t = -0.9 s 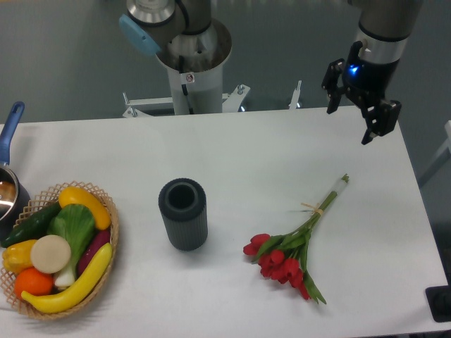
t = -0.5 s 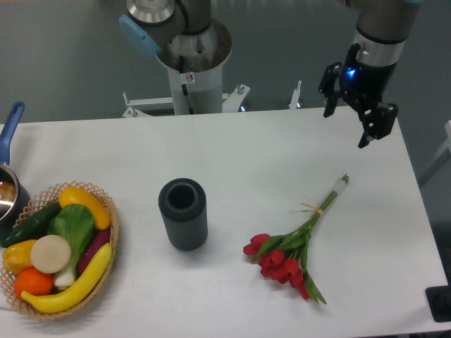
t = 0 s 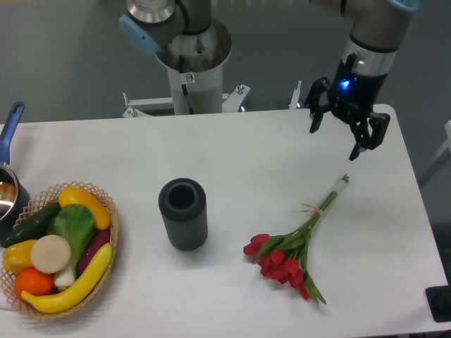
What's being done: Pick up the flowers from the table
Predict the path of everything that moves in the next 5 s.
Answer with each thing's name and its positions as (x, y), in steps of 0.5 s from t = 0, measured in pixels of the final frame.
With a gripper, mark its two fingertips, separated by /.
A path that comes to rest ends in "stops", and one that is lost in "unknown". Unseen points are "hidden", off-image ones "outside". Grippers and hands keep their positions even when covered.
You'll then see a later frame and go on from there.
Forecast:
bouquet of red tulips: (295, 244) (295, 244) (295, 244) (295, 244) (295, 244) (295, 244) (295, 244) (295, 244) (296, 244) (301, 246) (297, 233)
gripper: (351, 157)/(314, 132) (330, 186)/(291, 163) (319, 211)/(283, 187) (318, 230)/(285, 206) (320, 242)/(288, 217) (317, 242)/(286, 218) (316, 247)/(286, 224) (316, 249)/(287, 227) (308, 246)/(293, 234) (307, 244)/(298, 237) (320, 236)/(309, 229)

